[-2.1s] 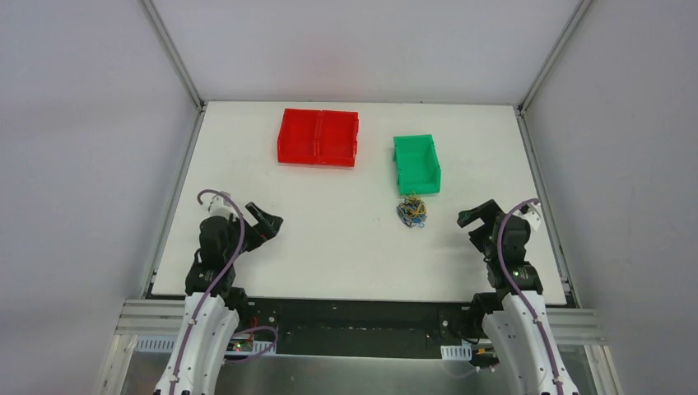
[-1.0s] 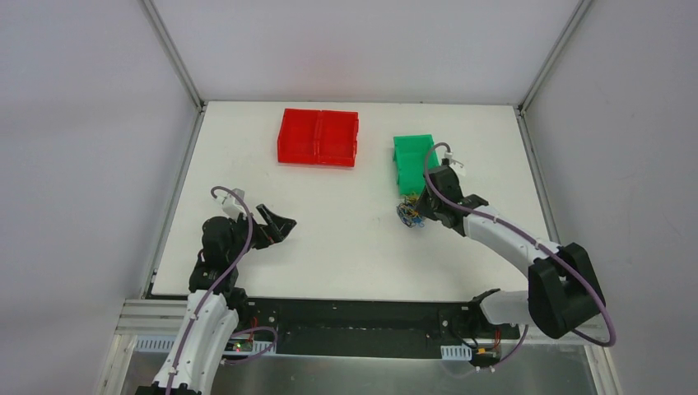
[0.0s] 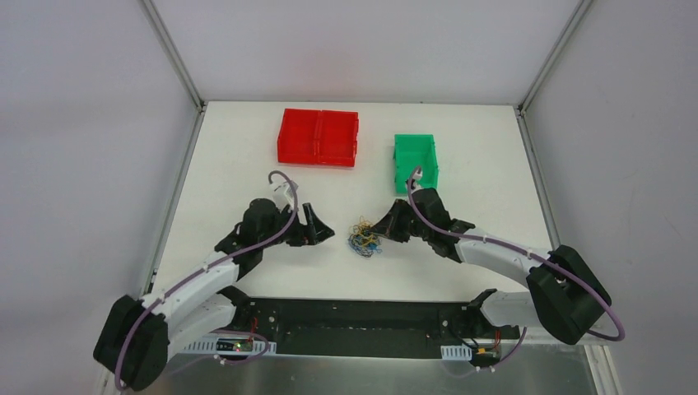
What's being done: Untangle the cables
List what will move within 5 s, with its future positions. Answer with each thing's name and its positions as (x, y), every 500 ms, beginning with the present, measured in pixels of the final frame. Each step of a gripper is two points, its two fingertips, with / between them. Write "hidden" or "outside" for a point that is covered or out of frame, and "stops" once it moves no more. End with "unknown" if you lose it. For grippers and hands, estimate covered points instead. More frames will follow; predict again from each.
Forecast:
tangle of blue, black and yellow cables: (365, 239) (364, 242) (363, 243) (365, 242) (381, 235) (396, 233) (393, 229) (390, 227) (390, 228) (389, 231) (368, 232)
thin yellow cable: (364, 232) (363, 236) (361, 236) (357, 236) (346, 230) (332, 224) (324, 217) (320, 210) (320, 202) (312, 186) (283, 172)
knotted yellow cable: (366, 231) (365, 235) (365, 235) (370, 235) (400, 230) (427, 230) (418, 230) (412, 230) (410, 233) (406, 238) (380, 244)
robot's left gripper: (315, 231)/(332, 230) (335, 226)/(349, 226) (342, 232)/(351, 232) (339, 232)/(339, 232) (305, 226)/(306, 226) (265, 220)/(265, 220) (249, 226)/(249, 226) (275, 200)/(275, 200) (278, 179)/(278, 179) (278, 167)/(278, 167) (233, 133)/(233, 133)
robot's right gripper: (370, 230)/(370, 230) (366, 233)/(366, 233) (361, 232)/(361, 232) (374, 233)/(374, 233) (420, 230)/(420, 230) (470, 232)/(470, 232) (487, 237)/(489, 239) (419, 214)/(439, 225) (347, 204)/(374, 200) (338, 206)/(360, 202) (411, 217)/(433, 223)

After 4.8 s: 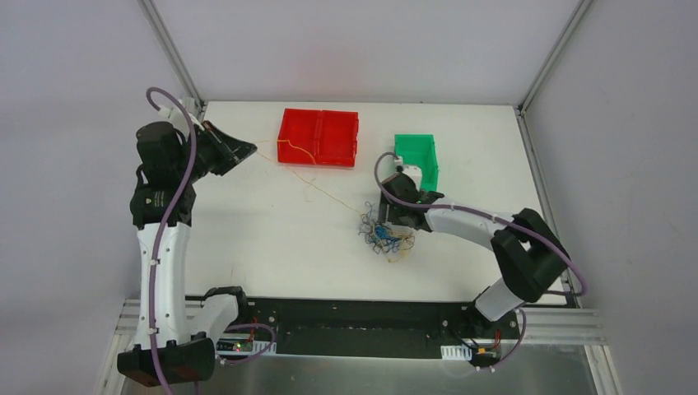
tangle of blue, black and yellow cables: (386, 234) (354, 228) (335, 223) (328, 222) (343, 224) (410, 224) (449, 231) (456, 235) stops
thin yellow cable: (302, 169) (278, 178) (271, 187) (269, 192) (273, 192) (284, 190) (271, 202) (285, 210) (306, 216) (306, 213) (306, 210)
knotted yellow cable: (399, 244) (366, 238) (347, 228) (340, 226) (353, 229) (415, 225) (448, 224) stops
robot's left gripper: (254, 143)/(254, 143) (233, 139)/(233, 139) (238, 154)/(238, 154) (239, 156)/(239, 156) (237, 156)/(237, 155) (219, 159)/(219, 159) (221, 168)/(221, 168) (265, 190)/(265, 190) (274, 196)/(274, 196) (275, 193)/(275, 193) (277, 184)/(277, 183)
robot's right gripper: (384, 215)/(406, 217) (426, 215)/(450, 225) (349, 201)/(374, 201) (316, 205)/(334, 202) (337, 220)/(337, 220) (446, 220)/(446, 220) (480, 233)/(480, 233) (462, 224)/(469, 231) (405, 210)/(432, 217) (318, 222)/(342, 210) (299, 220)/(303, 217)

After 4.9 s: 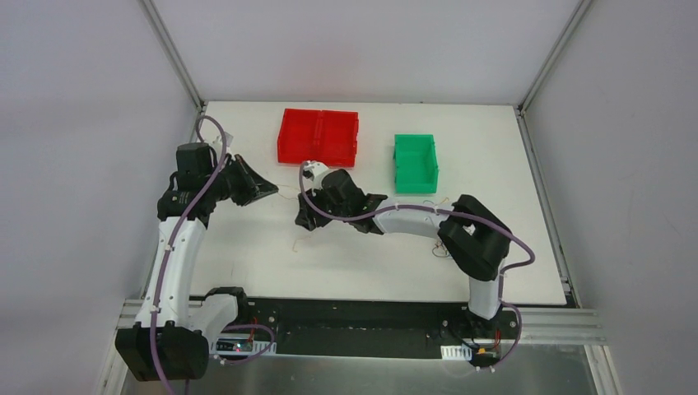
thin yellow cable: (304, 211) (323, 202) (341, 193) (353, 189) (355, 194) (355, 192) (352, 178) (346, 204) (344, 227) (344, 236) (345, 237)
robot's left gripper: (277, 186)/(277, 186) (271, 179)/(282, 168) (277, 211)/(295, 192) (316, 236)/(329, 212) (332, 223)/(345, 200) (328, 229)/(337, 206) (330, 235)/(341, 213) (320, 234)/(333, 213) (306, 235)/(321, 213) (301, 237)/(317, 215) (290, 228)/(305, 206)
robot's right gripper: (297, 220)/(306, 214) (308, 212)/(308, 212) (335, 194)/(335, 194) (346, 187)/(346, 187) (338, 193)/(338, 193) (342, 193)/(342, 193) (336, 174)/(336, 174) (345, 217)/(345, 217) (344, 227)/(355, 228) (333, 221)/(362, 220) (329, 230)/(354, 217)

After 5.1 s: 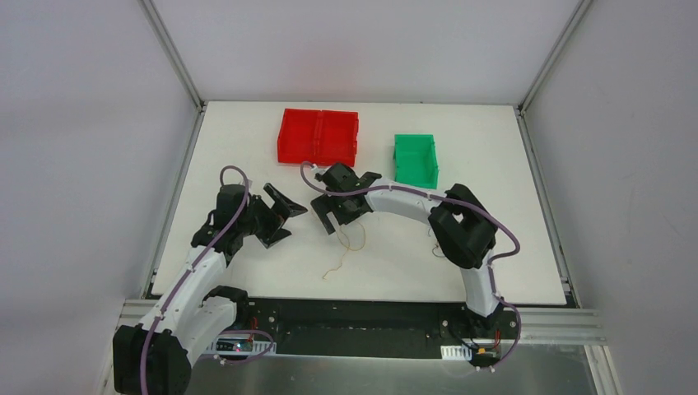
red two-compartment bin: (318, 137) (318, 137) (318, 137) (318, 137) (318, 137) (318, 137) (318, 137) (318, 137) (318, 137) (320, 148) (320, 185)
thin yellow cable: (345, 237) (344, 237) (338, 231) (329, 201) (326, 135) (335, 138) (336, 143) (330, 147) (330, 146) (331, 149) (337, 178)
robot's left gripper: (290, 230)/(305, 208) (287, 227)/(302, 205) (286, 226)/(300, 204) (285, 226)/(300, 204) (283, 212)/(300, 193) (279, 214)/(297, 195) (270, 197)/(291, 176) (266, 161)/(287, 144) (274, 144)/(289, 134) (282, 154)/(283, 154) (284, 205)/(285, 204)
robot's right gripper: (329, 230)/(353, 216) (332, 225)/(343, 216) (336, 221)/(336, 221) (338, 183)/(338, 183) (333, 123)/(333, 123) (346, 117)/(346, 117) (367, 120)/(367, 120) (343, 119)/(343, 119) (346, 143)/(346, 143) (349, 141)/(349, 141) (357, 186)/(357, 186)

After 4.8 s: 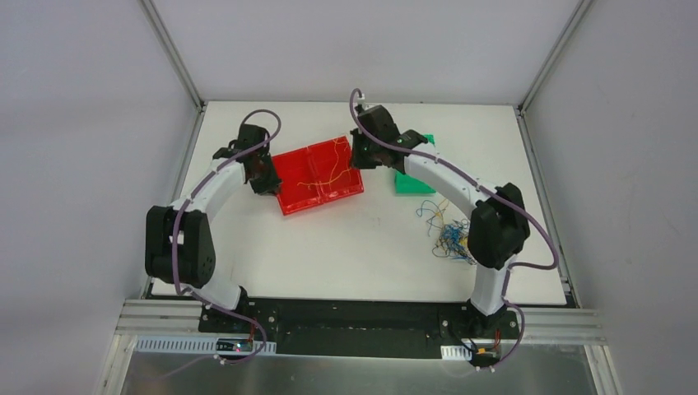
red two-compartment bin: (317, 176) (327, 204) (328, 206) (328, 206) (328, 206) (326, 204) (328, 191) (332, 184) stops
tangle of blue, black and yellow cables: (453, 238) (453, 238) (453, 238) (453, 238) (453, 238) (453, 238) (453, 238) (453, 238) (453, 238) (413, 235) (376, 237)
thin yellow cable: (332, 171) (348, 194) (362, 190) (358, 199) (350, 203) (344, 200) (342, 183) (345, 177) stops
knotted yellow cable: (450, 227) (450, 227) (450, 227) (450, 227) (450, 227) (450, 227) (450, 227) (450, 227) (450, 227) (408, 223) (377, 215)
robot's left gripper: (280, 190)/(281, 190) (286, 215)/(288, 215) (287, 217)/(288, 216) (287, 217)/(288, 217) (287, 217)/(288, 217) (285, 215)/(286, 215) (287, 203)/(288, 203) (286, 191)/(316, 186) (303, 220)/(331, 220) (330, 218)/(352, 219) (345, 212)/(363, 214)
robot's right gripper: (351, 164)/(351, 164) (371, 181)/(371, 181) (388, 172)/(388, 172) (373, 182)/(373, 182) (348, 212)/(348, 212) (339, 194)/(353, 190) (399, 180)/(427, 185) (428, 212)/(448, 218) (429, 215)/(429, 215) (391, 197)/(391, 197) (378, 192)/(378, 192)

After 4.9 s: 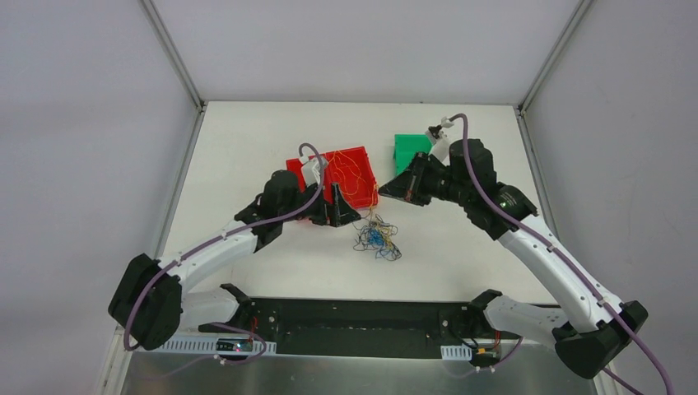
tangle of blue, black and yellow cables: (376, 237) (374, 239) (412, 237) (426, 236) (425, 236) (424, 234) (389, 219) (385, 226) (377, 245) (370, 250) (366, 246)
knotted yellow cable: (376, 215) (381, 217) (412, 207) (415, 192) (401, 178) (403, 164) (421, 177) (414, 216) (400, 230) (391, 234) (386, 236)
robot's left gripper: (342, 211)/(361, 215) (362, 218)/(362, 218) (332, 247)/(345, 249) (356, 223)/(373, 230) (391, 198)/(405, 215) (411, 201)/(416, 207) (401, 187)/(401, 187) (393, 175)/(393, 175) (389, 214)/(389, 214) (386, 213)/(386, 213) (382, 211)/(382, 212)
robot's right gripper: (380, 190)/(380, 190) (393, 192)/(393, 192) (455, 170)/(455, 170) (421, 147)/(421, 147) (403, 131)/(403, 131) (411, 108)/(411, 108) (452, 152)/(452, 152) (436, 199)/(442, 201) (412, 203)/(432, 204) (375, 225)/(391, 221) (364, 232)/(378, 226)

